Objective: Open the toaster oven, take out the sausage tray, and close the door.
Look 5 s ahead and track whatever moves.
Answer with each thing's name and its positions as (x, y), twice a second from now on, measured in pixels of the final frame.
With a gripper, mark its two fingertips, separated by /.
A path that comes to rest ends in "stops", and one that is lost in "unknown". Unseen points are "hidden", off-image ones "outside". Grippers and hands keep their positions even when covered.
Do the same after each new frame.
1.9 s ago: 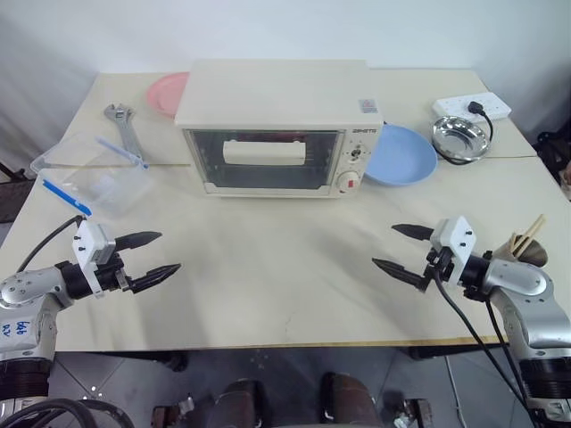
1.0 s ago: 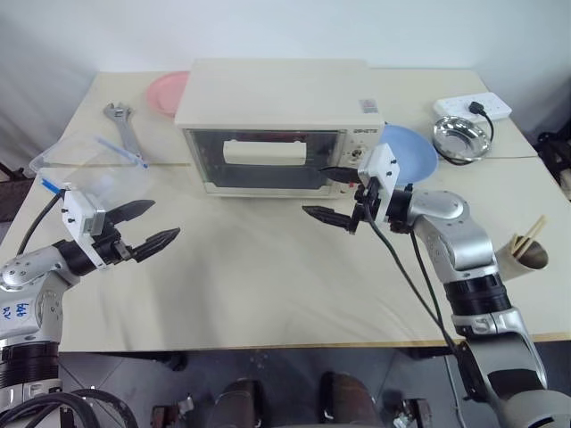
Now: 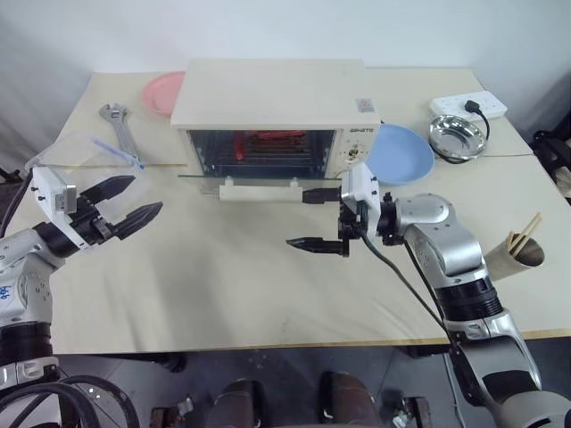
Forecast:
glass toaster oven door: (260, 185) (263, 189) (268, 201) (263, 223) (260, 223) (259, 223) (259, 223) (259, 223) (263, 223) (266, 222) (269, 222)
metal baking tray: (264, 137) (266, 137) (269, 136) (263, 135) (260, 135) (258, 136) (258, 136) (259, 136) (263, 146) (266, 157) (269, 167)
red sausage: (239, 144) (241, 144) (244, 143) (239, 141) (235, 142) (232, 142) (233, 142) (233, 142) (236, 149) (239, 156) (241, 164)
red sausage: (270, 129) (272, 129) (276, 128) (269, 127) (266, 127) (264, 127) (264, 127) (265, 128) (268, 134) (271, 140) (274, 147)
red sausage: (280, 136) (283, 135) (287, 134) (281, 131) (277, 131) (274, 131) (274, 131) (275, 131) (279, 139) (284, 146) (287, 154)
left gripper: (136, 177)/(163, 202) (172, 152)/(177, 160) (219, 181)/(221, 185) (226, 225)/(227, 227) (212, 197)/(225, 212) (193, 184)/(218, 206) (181, 184)/(212, 203) (172, 183)/(206, 200) (165, 184)/(199, 201) (158, 185)/(191, 203) (153, 186)/(185, 206)
right gripper: (291, 195)/(285, 241) (293, 203)/(285, 247) (328, 229)/(319, 269) (355, 180)/(337, 223) (305, 155)/(298, 181) (282, 147)/(280, 163) (282, 149)/(282, 161) (281, 152)/(282, 159) (285, 163)/(285, 169) (288, 173)/(288, 178) (290, 183)/(291, 187)

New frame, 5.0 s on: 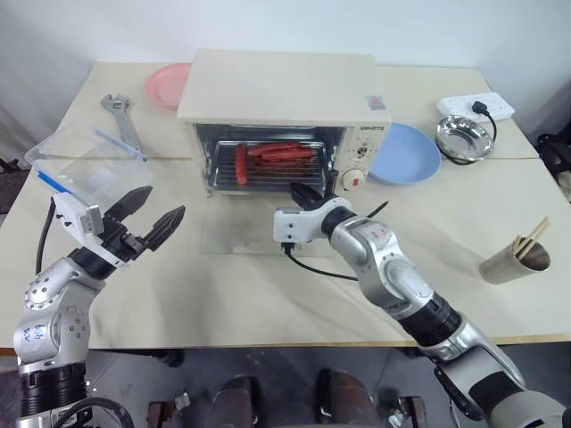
metal baking tray: (269, 167) (273, 176) (268, 174) (272, 174) (278, 180) (279, 193) (270, 201) (263, 205) (263, 213) (267, 223) (268, 236)
red sausage: (241, 164) (244, 175) (239, 173) (243, 172) (245, 181) (245, 196) (237, 205) (232, 208) (230, 220) (228, 237) (232, 250)
red sausage: (274, 147) (277, 157) (273, 155) (276, 155) (279, 158) (277, 169) (267, 175) (262, 176) (258, 185) (256, 199) (256, 212)
red sausage: (287, 154) (292, 163) (287, 161) (291, 160) (294, 164) (293, 175) (284, 180) (280, 180) (277, 188) (277, 198) (290, 226)
left gripper: (153, 186)/(185, 206) (153, 185)/(186, 204) (188, 154)/(212, 179) (203, 143)/(223, 171) (204, 142)/(224, 171) (183, 155)/(203, 173) (207, 193)/(214, 199) (218, 207)/(218, 210) (219, 218)/(219, 222) (220, 234)/(220, 241) (224, 247)/(224, 254)
right gripper: (290, 183)/(291, 187) (296, 193)/(297, 198) (291, 191)/(292, 196) (294, 191)/(295, 195) (302, 198)/(303, 203) (303, 210)/(304, 215) (298, 215)/(300, 220) (297, 217)/(298, 222) (296, 223)/(297, 233) (293, 230)/(296, 251) (300, 224)/(297, 274)

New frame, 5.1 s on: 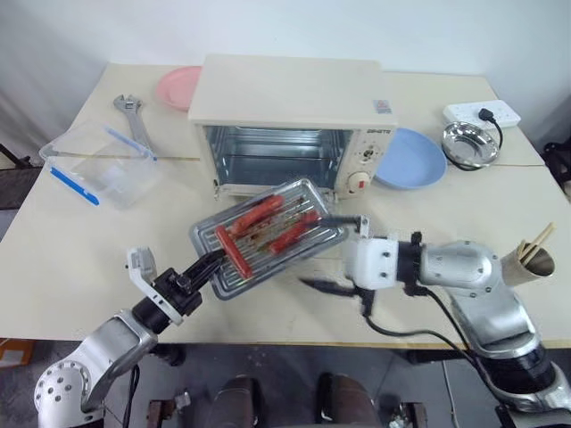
glass toaster oven door: (275, 224) (275, 224) (271, 224) (271, 198) (271, 167) (271, 160) (271, 160) (276, 160) (281, 160) (273, 159) (263, 159)
metal baking tray: (269, 238) (238, 237) (178, 249) (134, 258) (118, 264) (152, 266) (209, 267) (248, 258) (286, 248) (281, 250) (276, 250)
red sausage: (233, 252) (210, 255) (158, 274) (120, 283) (107, 287) (135, 284) (183, 276) (232, 261) (282, 246) (281, 248) (276, 249)
red sausage: (256, 215) (227, 217) (164, 232) (121, 244) (103, 252) (144, 249) (216, 243) (263, 241) (310, 239) (309, 237) (304, 237)
red sausage: (293, 232) (277, 228) (218, 226) (172, 233) (149, 236) (187, 249) (253, 268) (286, 271) (319, 273) (316, 263) (310, 261)
left gripper: (225, 250)/(225, 256) (201, 257)/(203, 262) (147, 279)/(153, 284) (110, 293)/(115, 297) (96, 300)/(100, 304) (123, 292)/(126, 296) (170, 278)/(169, 284) (209, 259)/(207, 263) (248, 239)/(246, 243) (222, 236)/(225, 249) (186, 233)/(194, 259)
right gripper: (302, 222)/(298, 279) (350, 235)/(352, 260) (345, 256)/(345, 259) (333, 229)/(334, 232) (322, 193)/(323, 197) (333, 187)/(335, 206) (356, 201)/(361, 245) (376, 214)/(381, 259) (396, 226)/(400, 272) (393, 229)/(398, 274) (384, 231)/(389, 275)

